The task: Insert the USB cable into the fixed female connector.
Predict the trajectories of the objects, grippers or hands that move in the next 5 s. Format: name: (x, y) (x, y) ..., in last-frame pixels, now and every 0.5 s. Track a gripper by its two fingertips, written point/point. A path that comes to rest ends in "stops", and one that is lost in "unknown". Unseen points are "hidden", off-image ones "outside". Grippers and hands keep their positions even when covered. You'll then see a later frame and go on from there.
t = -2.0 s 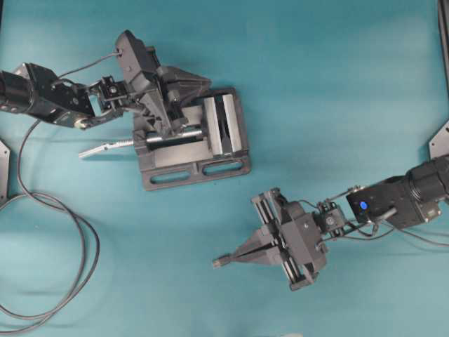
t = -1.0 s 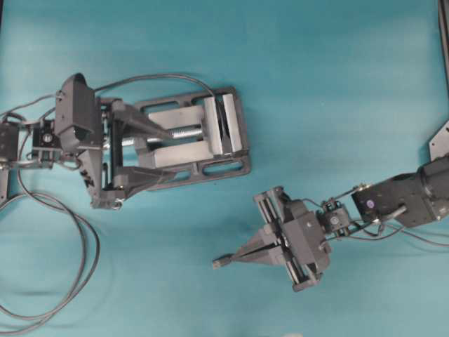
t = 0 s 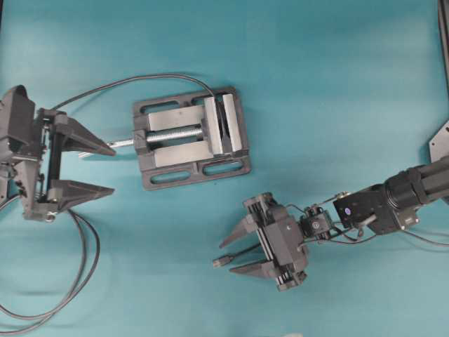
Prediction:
black USB cable plug: (222, 261) (222, 261) (222, 261) (222, 261) (222, 261) (224, 261) (232, 254) (232, 232) (233, 206) (238, 185) (250, 175)
robot's left gripper: (116, 148)/(114, 198) (102, 148)/(99, 197) (99, 148)/(95, 197) (98, 148)/(95, 197) (98, 148)/(95, 197) (97, 149)/(94, 198) (73, 154)/(69, 201) (63, 158)/(61, 200) (54, 164)/(57, 201) stops
robot's right gripper: (235, 275)/(223, 245) (234, 270)/(224, 241) (236, 271)/(227, 246) (235, 270)/(228, 252) (233, 270)/(227, 253) (233, 267)/(229, 255) (238, 257)/(234, 245) (235, 238)/(235, 225) (236, 200)/(241, 189) (241, 185)/(250, 177) (249, 180)/(261, 175)

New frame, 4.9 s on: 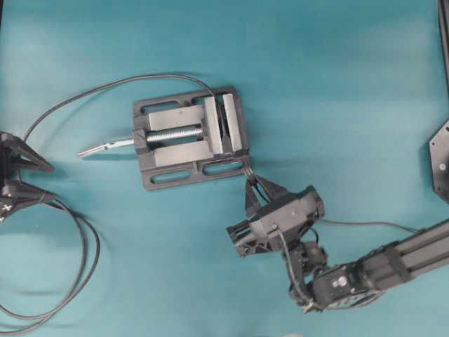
black USB cable plug: (250, 176) (242, 175) (238, 175) (235, 171) (235, 170) (233, 170) (231, 166) (228, 164) (230, 162) stops
robot's right gripper: (249, 180)/(260, 174) (241, 178)/(253, 174) (236, 176)/(248, 173) (233, 172)/(246, 169) (232, 174)/(245, 171) (232, 173)/(244, 170) (229, 167)/(241, 165) (227, 167)/(239, 164) (229, 164)/(241, 162) (227, 164)/(240, 161) (231, 161)/(244, 159)

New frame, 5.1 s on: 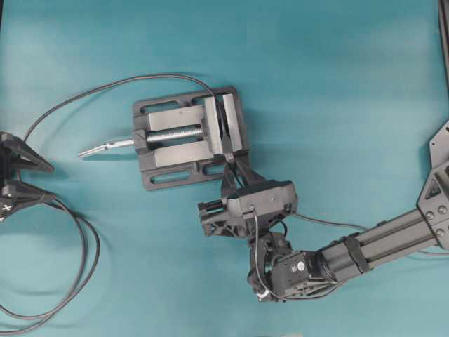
robot's right gripper: (231, 161)/(244, 158) (224, 150)/(236, 147) (223, 147)/(235, 145) (222, 148)/(235, 145) (215, 152)/(228, 149) (208, 154)/(234, 147) (208, 161)/(234, 153) (212, 183)/(236, 171) (241, 188)/(263, 171) (287, 193)/(299, 168) (337, 150)/(343, 123)

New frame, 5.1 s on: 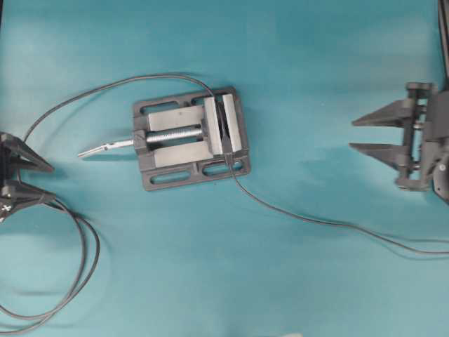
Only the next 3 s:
robot's right gripper: (348, 149)/(354, 121) (370, 169)/(370, 140) (374, 192)/(368, 163) (378, 204)/(371, 176) stops

